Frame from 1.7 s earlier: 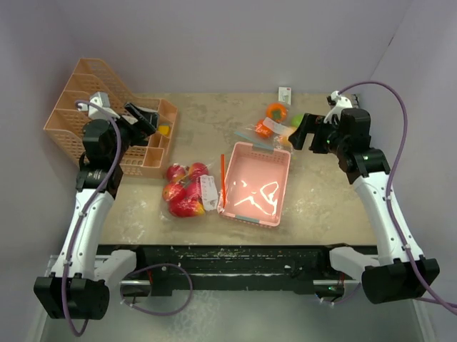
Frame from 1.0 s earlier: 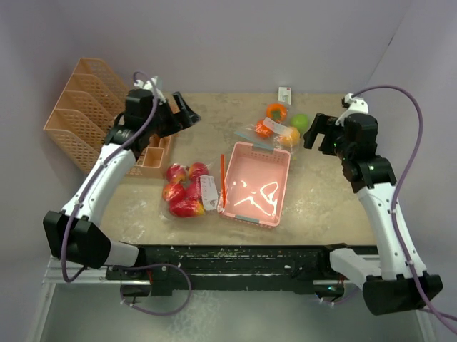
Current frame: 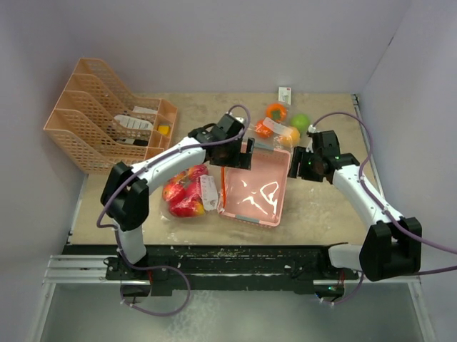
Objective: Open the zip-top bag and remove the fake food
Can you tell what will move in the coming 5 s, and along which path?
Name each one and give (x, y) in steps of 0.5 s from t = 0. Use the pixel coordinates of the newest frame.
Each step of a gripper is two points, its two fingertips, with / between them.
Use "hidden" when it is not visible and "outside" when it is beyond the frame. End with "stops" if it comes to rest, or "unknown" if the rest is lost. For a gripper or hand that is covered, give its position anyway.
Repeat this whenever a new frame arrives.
pink plastic basket: (256, 184) (257, 185) (258, 185) (261, 188) (270, 187) (275, 182) (275, 182) (287, 181) (311, 173) (336, 164) (343, 160)
robot's left gripper: (227, 165)/(250, 168) (239, 172)/(239, 172) (245, 167)/(246, 167) (225, 157)/(244, 157) (219, 163)/(238, 163) (202, 162)/(219, 158) (189, 162)/(206, 156) (187, 167)/(204, 161) stops
robot's right gripper: (289, 175)/(304, 177) (290, 175)/(304, 177) (294, 168)/(307, 170) (286, 183)/(292, 183) (297, 175)/(297, 175) (284, 154)/(305, 156) (243, 166)/(257, 164) (256, 172)/(256, 172) (293, 166)/(293, 166) (313, 151)/(313, 151) (312, 140)/(326, 138)

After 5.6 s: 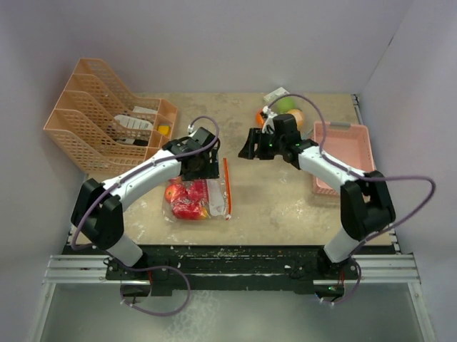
zip-top bag of red fruit with orange zipper: (196, 190) (196, 190) (196, 190) (198, 187) (204, 171) (214, 150) (223, 134) (223, 146) (220, 147) (247, 148) (236, 155)
robot's left gripper: (195, 179)/(215, 177) (186, 179)/(206, 176) (184, 181)/(204, 178) (183, 180)/(205, 177) (202, 168)/(227, 173) (212, 152)/(238, 159) (227, 149)/(229, 149) (228, 140)/(229, 140) (223, 131)/(224, 132) (240, 137)/(241, 137) (237, 146)/(237, 147)
robot's right gripper: (239, 155)/(251, 155) (210, 178)/(221, 178) (217, 177)/(228, 177) (223, 183)/(223, 183) (219, 148)/(219, 148) (227, 116)/(227, 116) (233, 102)/(233, 102) (236, 105)/(239, 108) (262, 108)/(269, 106) (246, 125)/(255, 115) (242, 127)/(246, 110)

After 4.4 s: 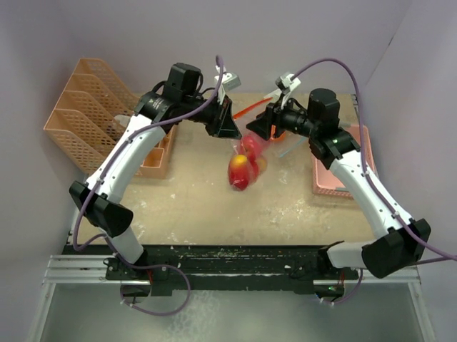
zip-top bag of red fruit with orange zipper: (249, 147) (237, 154) (233, 161) (235, 165) (235, 182) (236, 192) (255, 220) (262, 230) stops
robot's left gripper: (241, 135)/(241, 136) (237, 146)/(237, 146) (235, 151)/(235, 151) (235, 151)/(235, 152) (231, 139)/(235, 149) (225, 146)/(234, 156) (218, 142)/(230, 152) (218, 145)/(230, 154) (219, 149)/(231, 156) (220, 152)/(232, 158) (218, 154)/(231, 160)
robot's right gripper: (248, 124)/(256, 116) (243, 125)/(248, 107) (241, 133)/(238, 117) (240, 128)/(240, 128) (240, 125)/(240, 125) (240, 134)/(244, 123) (264, 179)/(264, 178) (258, 191)/(272, 188) (254, 198)/(269, 193) (242, 202)/(256, 193) (248, 206)/(255, 202)

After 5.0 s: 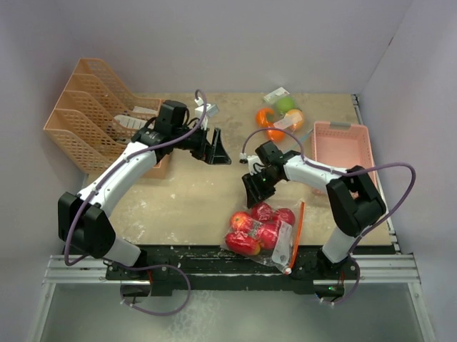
zip-top bag of red fruit with orange zipper: (264, 234) (260, 217) (259, 184) (258, 171) (258, 172) (258, 172) (259, 169) (260, 154) (272, 139) (276, 128) (272, 130)
robot's left gripper: (218, 155)/(231, 161) (217, 155)/(230, 161) (217, 155)/(230, 160) (220, 165)/(235, 168) (232, 174)/(249, 175) (228, 173)/(246, 174) (227, 173)/(245, 173) (228, 167)/(247, 170) (238, 149)/(259, 162) (240, 142)/(261, 156) (258, 134)/(258, 134)
robot's right gripper: (249, 206)/(255, 203) (248, 189)/(248, 189) (245, 142)/(257, 140) (271, 145)/(290, 148) (278, 170)/(292, 182) (276, 174)/(288, 185) (275, 174)/(277, 176) (275, 148)/(275, 148) (278, 118)/(278, 118) (281, 107)/(281, 107) (282, 104)/(282, 104)

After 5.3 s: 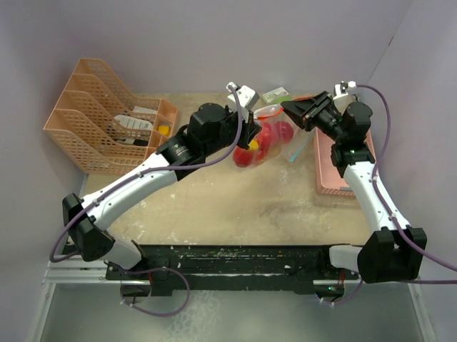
zip-top bag of red fruit with orange zipper: (267, 134) (248, 143) (250, 145) (244, 157) (266, 153) (262, 155) (258, 157) (257, 157) (251, 158) (241, 157) (216, 130)
robot's left gripper: (261, 126)/(261, 126) (244, 129)/(244, 129) (254, 138)/(254, 138) (254, 141)/(254, 141) (254, 143)/(254, 143) (254, 144)/(254, 144) (253, 143)/(253, 143) (253, 143)/(253, 143) (251, 141)/(251, 141) (244, 134)/(244, 134) (207, 101)/(207, 101)
robot's right gripper: (282, 103)/(282, 106) (281, 107)/(285, 107) (262, 108)/(268, 95) (255, 124)/(258, 115) (252, 122)/(251, 113) (249, 122)/(247, 113) (243, 122)/(242, 116) (242, 121)/(242, 120) (242, 121)/(242, 120) (242, 123)/(242, 122) (252, 118)/(252, 117)

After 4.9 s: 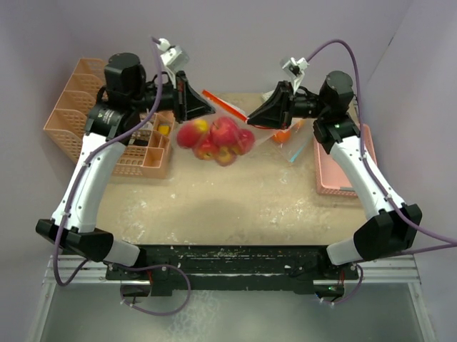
zip-top bag of red fruit with orange zipper: (220, 133) (204, 122) (211, 129) (232, 145) (249, 153) (249, 155) (248, 156) (232, 147) (207, 136) (209, 151) (211, 164)
robot's left gripper: (215, 108)/(215, 108) (177, 88)/(177, 88) (176, 92)/(176, 92) (170, 104)/(179, 104) (211, 122)/(221, 126) (215, 130)/(228, 136) (227, 133)/(230, 135) (225, 131)/(225, 131) (207, 121)/(207, 121) (219, 143)/(219, 143) (224, 143)/(224, 143)
robot's right gripper: (248, 119)/(248, 118) (266, 116)/(266, 115) (266, 115)/(266, 114) (262, 127)/(262, 127) (259, 141)/(260, 140) (260, 139)/(261, 139) (260, 141)/(261, 140) (260, 136)/(261, 135) (223, 123)/(224, 123) (243, 127)/(247, 126) (234, 139)/(234, 139)

